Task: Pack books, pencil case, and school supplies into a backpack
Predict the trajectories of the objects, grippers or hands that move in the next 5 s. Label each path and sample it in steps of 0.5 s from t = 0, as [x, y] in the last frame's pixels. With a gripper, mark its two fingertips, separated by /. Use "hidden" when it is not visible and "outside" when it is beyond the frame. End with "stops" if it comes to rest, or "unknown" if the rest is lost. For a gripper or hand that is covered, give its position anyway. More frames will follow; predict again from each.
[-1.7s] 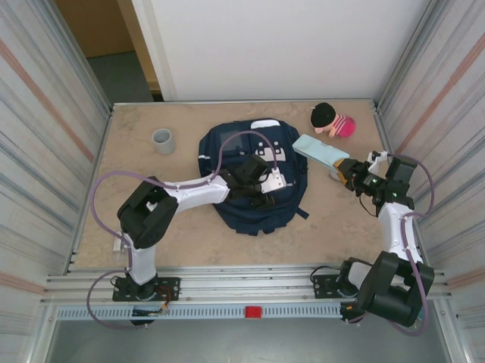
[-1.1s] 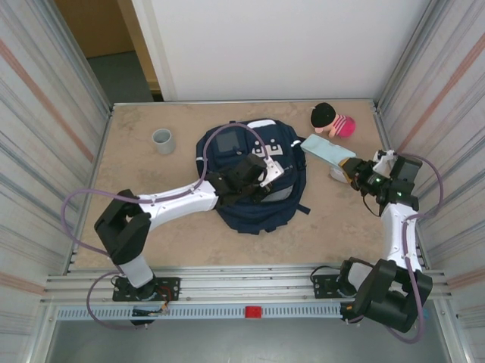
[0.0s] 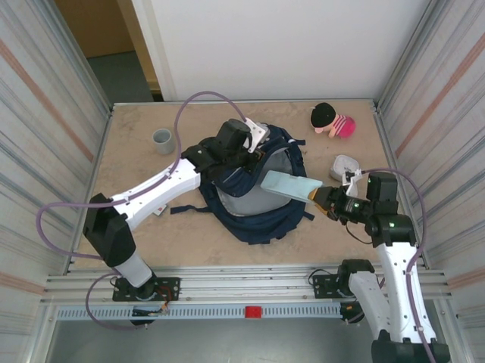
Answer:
navy blue backpack: [254, 182] [254, 181] [255, 181] [255, 180] [258, 181] [266, 188] [272, 194] [270, 194] [267, 191] stops
light blue pencil case: [291, 186] hidden hidden hidden [254, 191] [262, 194] [267, 198] [262, 196] hidden hidden hidden
robot's left gripper: [259, 150]/[260, 150] [261, 148]/[262, 148] [264, 145]/[264, 146] [265, 142]/[265, 142] [261, 139]/[261, 139] [264, 144]/[265, 145] [279, 157]/[279, 158] [261, 149]/[262, 149] [278, 163]/[278, 164] [293, 191]/[299, 200] [248, 162]/[268, 170]
robot's right gripper: [311, 195]/[314, 200] [284, 190]/[286, 195] [261, 181]/[263, 186] [245, 173]/[247, 181] [253, 184]/[258, 198] [284, 178]/[292, 189] [285, 184]/[296, 193] [281, 180]/[291, 187] [306, 170]/[317, 178] [317, 177]/[330, 185] [299, 177]/[312, 181]

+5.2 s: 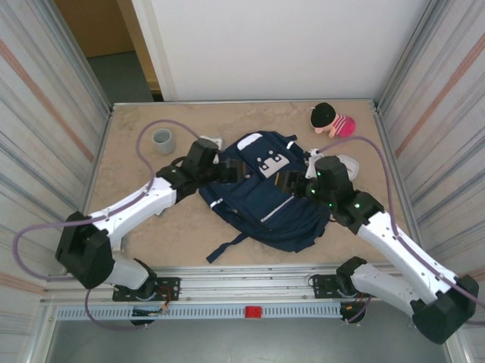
small white printed box: [158, 208] [158, 208] [158, 208] [158, 208] [158, 208] [156, 208] [158, 206] [174, 202] [187, 199] [194, 198] [200, 193]
robot's left gripper: [216, 165]/[239, 166] [155, 205]/[178, 188] [145, 221]/[161, 202] [149, 216]/[163, 199] [150, 213]/[162, 197] [148, 215]/[159, 201] [152, 212]/[160, 200] [168, 202]/[175, 189] [184, 204]/[190, 190] [189, 202]/[193, 188] [192, 201]/[196, 186]
robot's right gripper: [280, 175]/[294, 177] [244, 173]/[257, 172] [233, 174]/[245, 172] [232, 175]/[244, 174] [234, 172]/[246, 171] [235, 170]/[247, 170] [236, 169]/[247, 169] [224, 183]/[234, 183] [208, 197]/[216, 198] [200, 199]/[207, 200] [200, 197]/[202, 198]

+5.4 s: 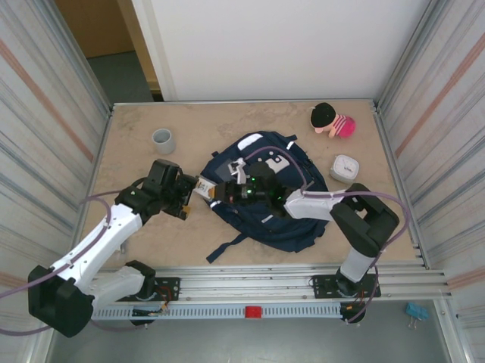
small white printed box: [205, 188] [268, 160] [331, 155] [331, 158] [331, 159] [331, 160] [315, 170] [295, 184] hidden [289, 182] [287, 181]
robot's left gripper: [189, 205]/[196, 184] [204, 179]/[224, 174] [272, 182]/[288, 197] [287, 190]/[301, 208] [291, 197]/[305, 216] [291, 195]/[292, 197] [270, 170]/[271, 171] stops
robot's right gripper: [210, 192]/[212, 193] [281, 157]/[282, 159] [333, 162]/[334, 164] [333, 165]/[334, 167] [333, 166]/[334, 168] [338, 167]/[338, 169] [318, 176]/[319, 178] [291, 186]/[292, 188] [287, 175]/[290, 183] [304, 185]/[308, 192] [294, 184]/[299, 191]

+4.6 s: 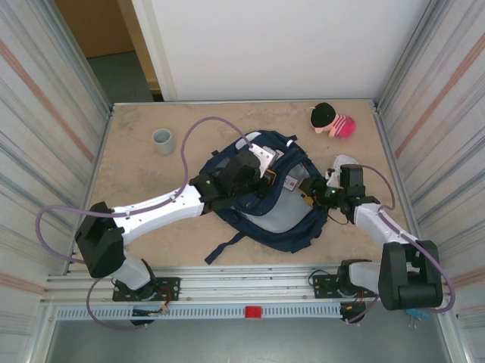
robot's left gripper: [271, 171]/[271, 172] [271, 171]/[272, 171] [272, 172]/[272, 172] [277, 181]/[289, 190] [253, 187]/[273, 196] [222, 202]/[242, 203] [222, 201]/[240, 204] [231, 207]/[242, 211] [234, 211]/[237, 212] [232, 209]/[234, 210] [228, 209]/[230, 210]
robot's right gripper: [299, 187]/[304, 194] [291, 182]/[296, 187] [291, 173]/[296, 179] [329, 172]/[337, 179] [299, 192]/[314, 189] [280, 234]/[286, 217] [285, 245]/[286, 227] [288, 241]/[289, 225] [288, 235]/[289, 227] [279, 228]/[279, 227] [273, 223]/[278, 207]

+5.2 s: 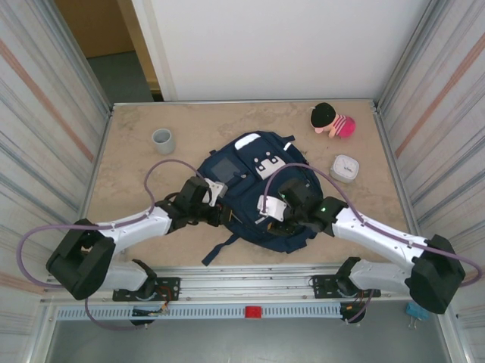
navy blue backpack: [261, 191] [261, 191] [261, 191] [261, 191] [261, 190] [261, 190] [255, 188] [248, 183] stops
robot's left gripper: [226, 212]/[230, 213] [225, 217]/[231, 219] [230, 218]/[231, 218] [234, 221]/[235, 221] [237, 222]/[237, 222] [235, 222]/[236, 223] [240, 224]/[241, 225] [240, 219]/[253, 229] [216, 204]/[228, 225] [211, 188]/[217, 213] [226, 200]/[227, 204]
robot's right gripper: [271, 224]/[275, 209] [268, 221]/[272, 206] [267, 217]/[272, 205] [258, 208]/[263, 199] [280, 187]/[293, 187] [291, 206]/[303, 213] [285, 201]/[286, 202] [279, 186]/[280, 186] [275, 179]/[276, 179] [274, 177]/[275, 178] [282, 172]/[282, 173]

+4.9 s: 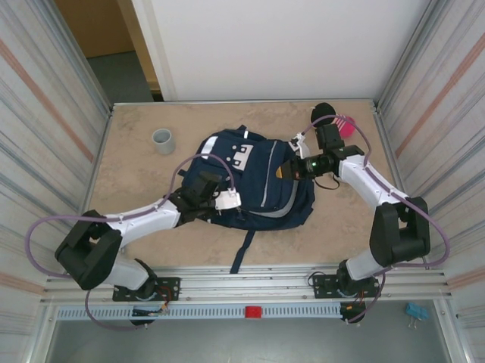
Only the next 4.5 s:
navy blue backpack: [249, 181] [252, 186] [252, 188] [252, 189] [252, 189] [252, 190] [252, 190] stops
robot's left gripper: [222, 195]/[223, 201] [233, 208]/[234, 210] [236, 211]/[237, 213] [239, 214]/[240, 215] [240, 213]/[241, 215] [240, 213]/[241, 214] [241, 212]/[242, 213] [240, 211]/[241, 212] stops
robot's right gripper: [278, 174]/[279, 174] [283, 167]/[289, 168] [281, 190]/[290, 188] [259, 215]/[268, 214] [256, 218]/[263, 217] [256, 213]/[263, 212] [261, 210]/[263, 210] [272, 206]/[277, 205] [266, 206]/[274, 205] [289, 198]/[290, 198]

